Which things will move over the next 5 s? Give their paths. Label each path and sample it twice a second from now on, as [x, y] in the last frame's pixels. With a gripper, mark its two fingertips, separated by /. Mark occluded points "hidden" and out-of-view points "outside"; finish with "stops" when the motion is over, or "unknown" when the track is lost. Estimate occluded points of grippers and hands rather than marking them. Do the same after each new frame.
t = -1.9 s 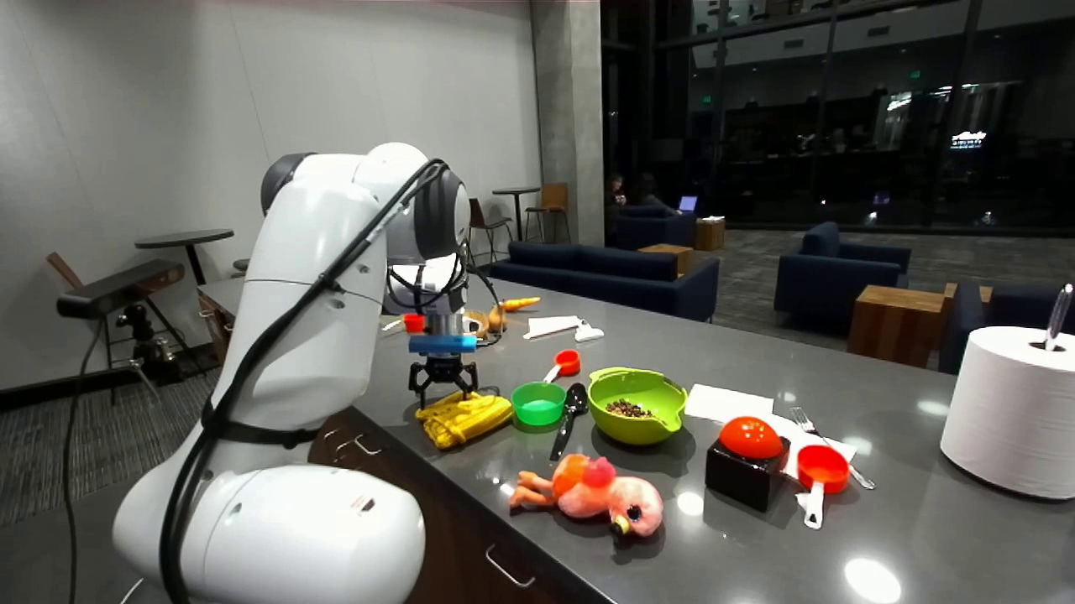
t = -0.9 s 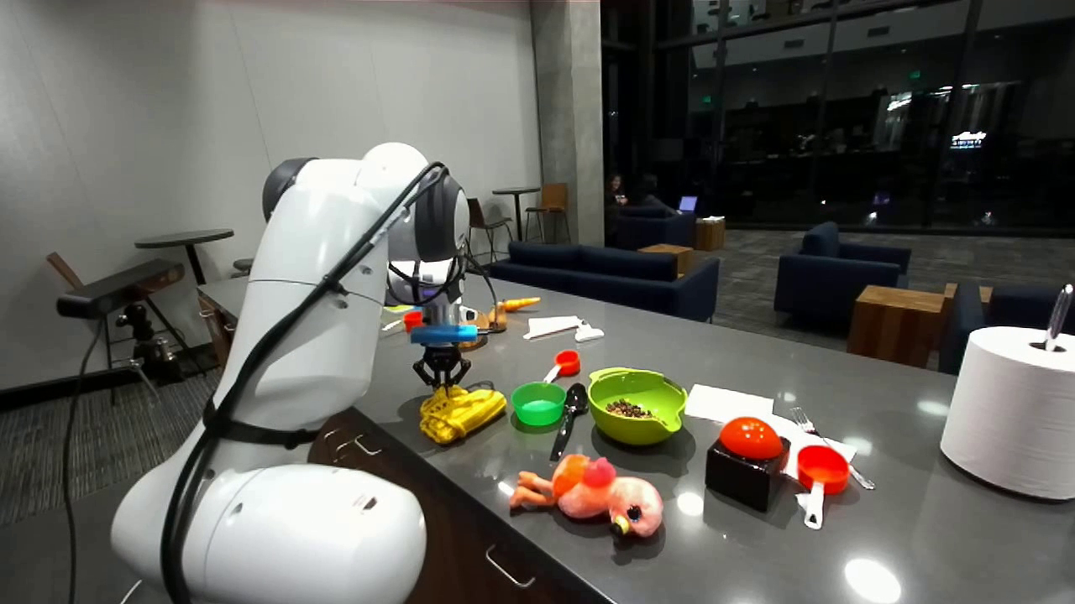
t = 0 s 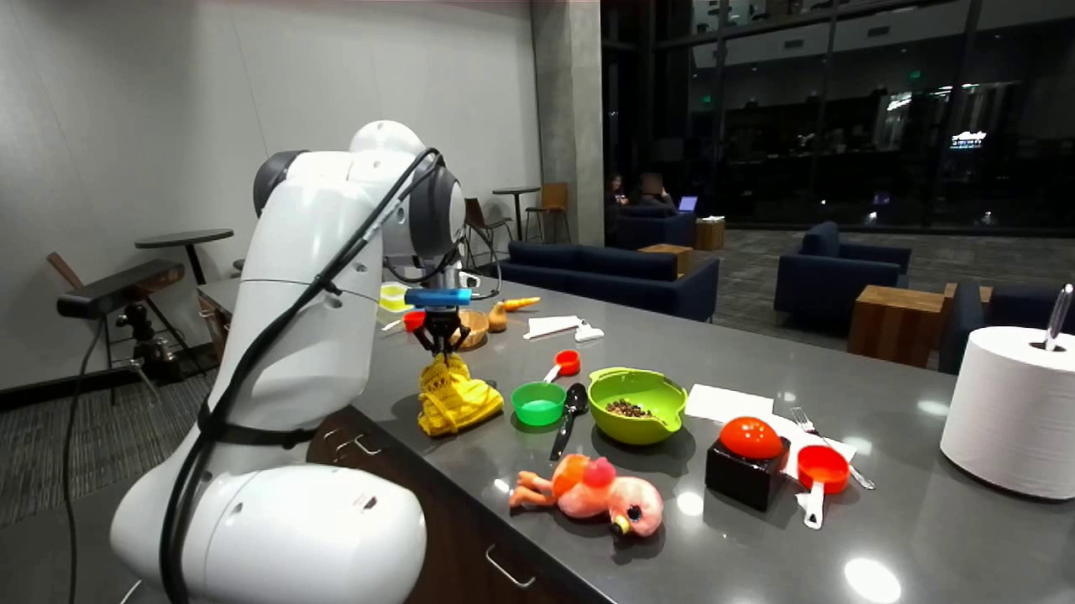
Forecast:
yellow striped cloth: [455, 399] [444, 378] [432, 357] [424, 334] [432, 331] [438, 337] [444, 344] [442, 363] [438, 385] [435, 400] [441, 410]
gripper: [446, 367]/[442, 367] [436, 338]/[433, 338] [422, 306]/[419, 305] [420, 280]/[416, 280] [430, 276]/[426, 276] [430, 274]/[427, 273] [440, 288]/[437, 287] [437, 334]/[434, 332] [427, 367]/[425, 365] [430, 391]/[428, 388] [453, 413]/[450, 410]

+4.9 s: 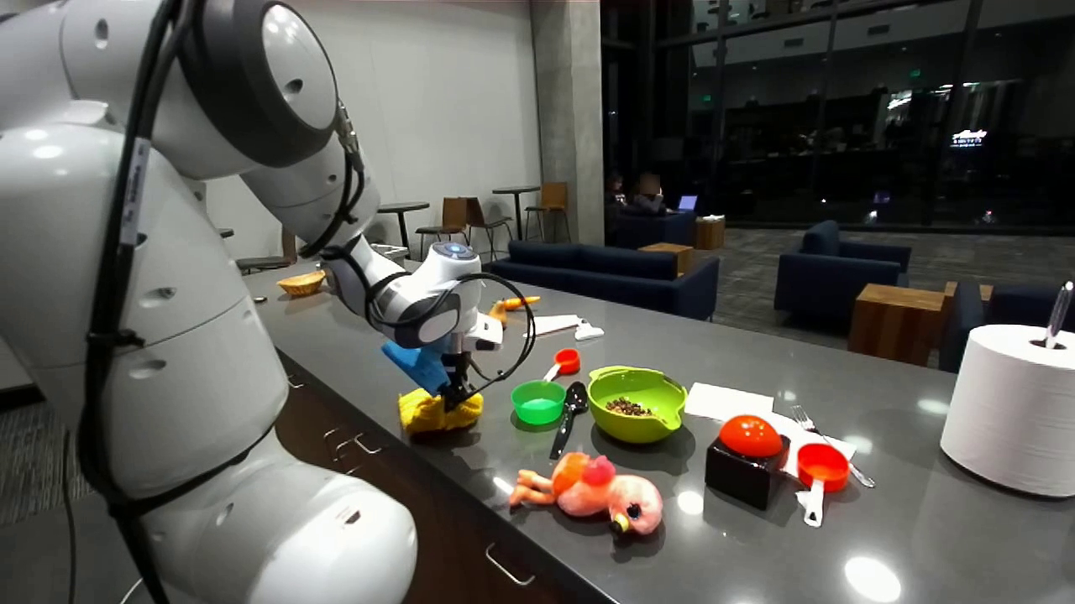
gripper: [449, 409]/[446, 407] [469, 432]/[464, 429] [477, 432]/[455, 418] [462, 398]/[433, 383] [441, 399]/[415, 386] [441, 397]/[415, 386] [437, 399]/[421, 394] [432, 395]/[431, 395] [434, 387]/[433, 387] [441, 363]/[441, 362] [447, 345]/[446, 345]

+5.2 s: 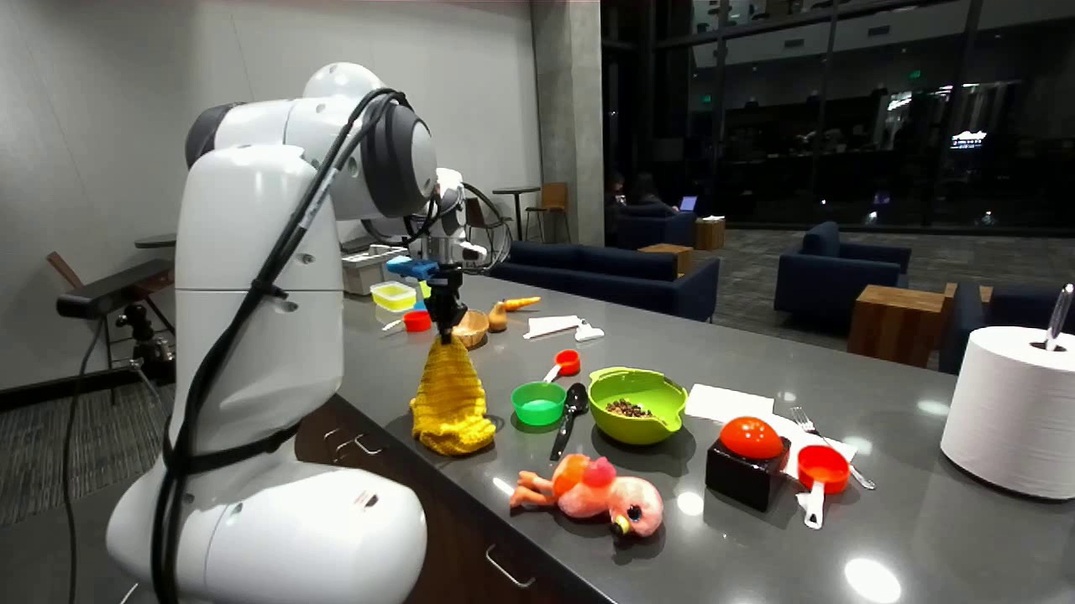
yellow striped cloth: [450, 403] [451, 411] [451, 420] [452, 427] stops
gripper: [447, 342]/[446, 342] [446, 345]/[445, 345] [460, 382]/[460, 381] [466, 436]/[466, 435] [466, 472]/[462, 458] [469, 473]/[454, 444] [472, 422]/[451, 399] [463, 391]/[440, 375] [452, 394]/[436, 387] [450, 410]/[449, 410] [456, 427]/[456, 426]

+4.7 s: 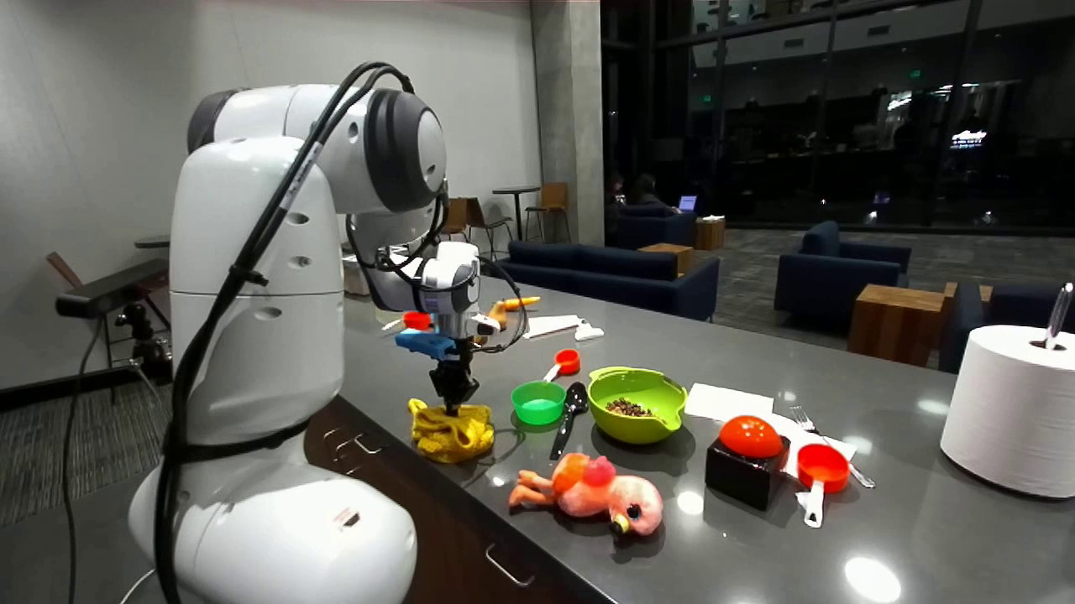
gripper: [453, 418]/[453, 418] [458, 423]/[458, 423] [451, 405]/[451, 405] [446, 395]/[445, 395] [450, 413]/[450, 413] [465, 437]/[465, 437] [466, 431]/[465, 431] [467, 408]/[467, 408] [463, 394]/[453, 390] [443, 395]/[425, 385] [436, 405]/[416, 394]

